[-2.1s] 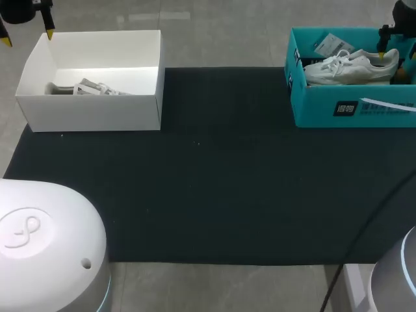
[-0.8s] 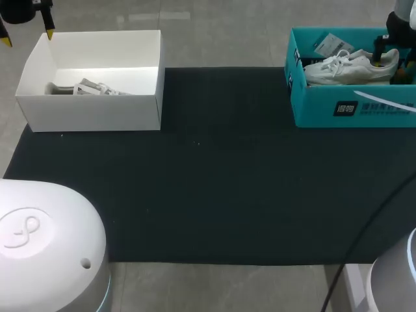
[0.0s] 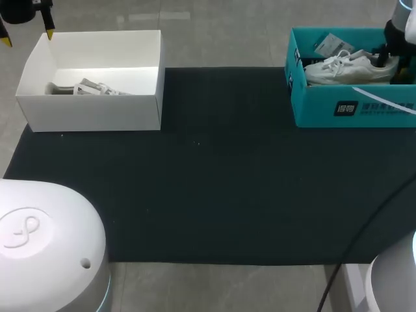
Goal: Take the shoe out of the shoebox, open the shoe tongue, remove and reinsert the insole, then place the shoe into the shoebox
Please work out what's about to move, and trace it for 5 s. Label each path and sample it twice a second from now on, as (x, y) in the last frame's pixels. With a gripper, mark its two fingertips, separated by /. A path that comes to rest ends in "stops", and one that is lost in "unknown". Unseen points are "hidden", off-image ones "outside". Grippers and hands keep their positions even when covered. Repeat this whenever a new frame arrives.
white sneaker: (352, 70) (352, 70) (352, 70) (352, 70) (352, 71) (357, 67) (362, 55) (362, 45) (361, 36) (361, 26) (360, 17)
robot's right gripper: (380, 75)/(397, 74) (378, 74)/(403, 70) (377, 69)/(402, 67) (378, 70)/(402, 68) (389, 73)/(396, 72) (396, 68)/(400, 67) (405, 58)/(410, 58) (408, 56)/(413, 56) (410, 43)/(415, 43) (414, 25)/outside outside

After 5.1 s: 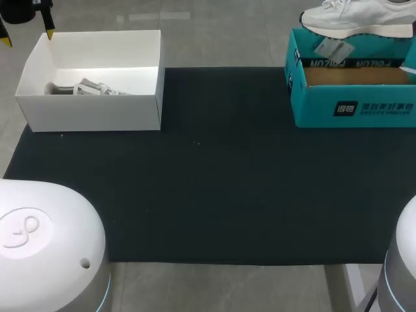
white sneaker: (359, 16) (350, 25) (342, 37) (334, 47) (311, 60) (281, 74) (259, 91) (252, 110) (249, 128) (247, 157) (240, 170)
robot's right gripper: (415, 17)/outside (406, 30)/(413, 30) (400, 35)/(407, 34) (400, 35)/(406, 34) (375, 50)/(382, 49) (342, 75)/(349, 75) (325, 98)/(332, 98) (323, 109)/(330, 108) (315, 124)/(322, 123) (311, 152)/(317, 151) (296, 164)/(302, 164)

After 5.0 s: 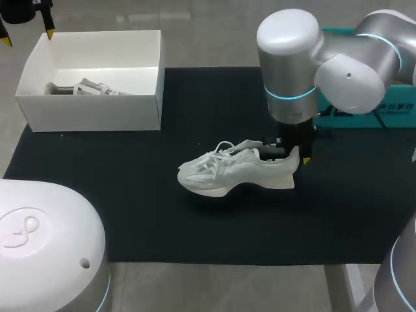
white sneaker: (240, 170) (236, 177) (239, 181) (243, 183) stops
robot's right gripper: (296, 164)/(302, 164) (290, 173)/(296, 173) (294, 181)/(299, 181) (296, 188)/(306, 188) (281, 150)/(315, 147) (289, 120)/(320, 106) (296, 126)/(314, 105) (312, 146)/(312, 120) (315, 163)/(314, 137) (319, 188)/(317, 160) (304, 197)/(306, 170)

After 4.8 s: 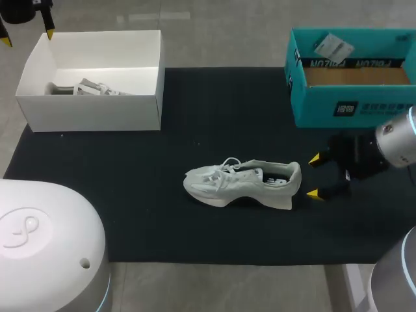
robot's left gripper: (47, 39)/(13, 45) (47, 39)/(13, 45) (47, 39)/(13, 45) (47, 39)/(13, 45) (47, 39)/(13, 45) (71, 31)/(39, 44) (72, 34)/(51, 58) (72, 31)/(69, 62) (96, 37)/(107, 64) (146, 68)/(164, 83) (161, 66)/(177, 81)
robot's right gripper: (312, 197)/(313, 169) (296, 197)/(296, 170) (282, 205)/(280, 179) (279, 204)/(277, 180) stops

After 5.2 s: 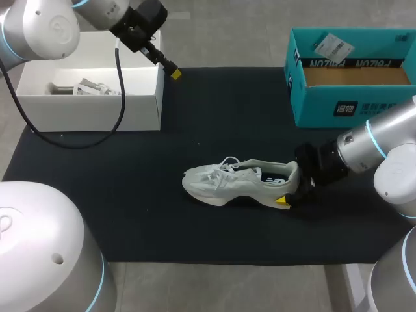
robot's left gripper: (161, 62)/(177, 76) (157, 67)/(184, 73) (197, 84)/(225, 86) (216, 102)/(240, 106) (215, 105)/(240, 106) (218, 121)/(249, 118) (216, 135)/(250, 139) (224, 142)/(257, 150) (227, 151)/(260, 162) (240, 157)/(270, 171) (232, 159)/(261, 174)

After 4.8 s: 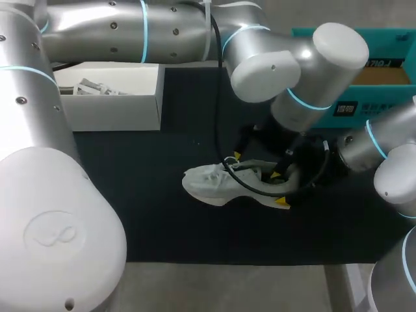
robot's left gripper: (240, 160)/(270, 174) (226, 159)/(256, 172) (228, 159)/(250, 165) (244, 163)/(244, 163) (222, 144)/(223, 144) (193, 157)/(193, 157) (185, 172)/(195, 171) (176, 164)/(208, 160) (181, 129)/(216, 137) (188, 113)/(215, 133) (227, 112)/(236, 126)

